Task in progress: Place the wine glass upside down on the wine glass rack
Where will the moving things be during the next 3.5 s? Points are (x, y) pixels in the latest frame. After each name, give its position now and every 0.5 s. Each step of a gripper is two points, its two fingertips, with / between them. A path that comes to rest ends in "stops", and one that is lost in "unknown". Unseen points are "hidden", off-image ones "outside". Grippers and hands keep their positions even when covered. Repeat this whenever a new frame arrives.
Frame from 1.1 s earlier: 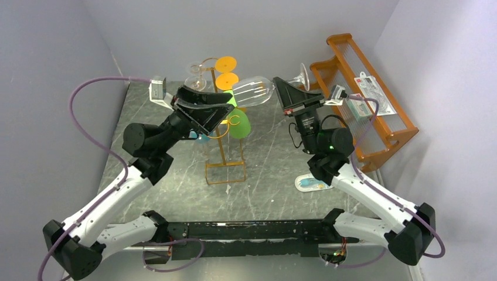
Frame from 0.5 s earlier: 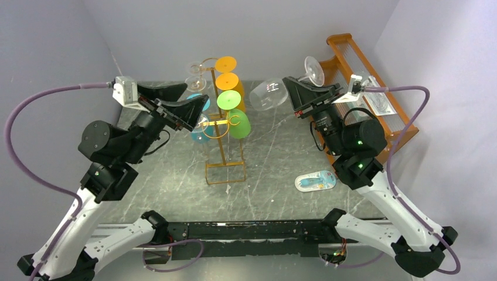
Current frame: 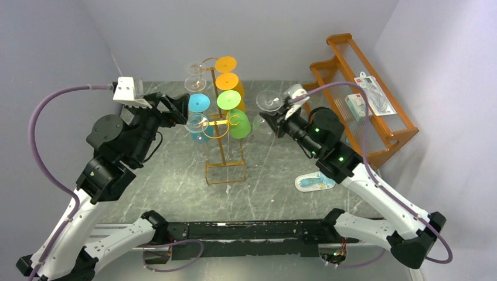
clear wine glass: (266, 117) (250, 133) (241, 136) (240, 135) (238, 135) stops
robot's left gripper: (161, 92)/(187, 93) (157, 95)/(183, 95) (157, 96)/(183, 96) (158, 96)/(183, 96) (159, 96)/(184, 96) (159, 97)/(185, 96) (157, 97)/(184, 96) (137, 117)/(164, 112)
robot's right gripper: (262, 110)/(262, 110) (245, 127)/(245, 127) (240, 128)/(240, 128) (238, 127)/(238, 127) (236, 126)/(237, 125) (233, 129)/(234, 128) (235, 135)/(241, 124) (266, 128)/(287, 113)

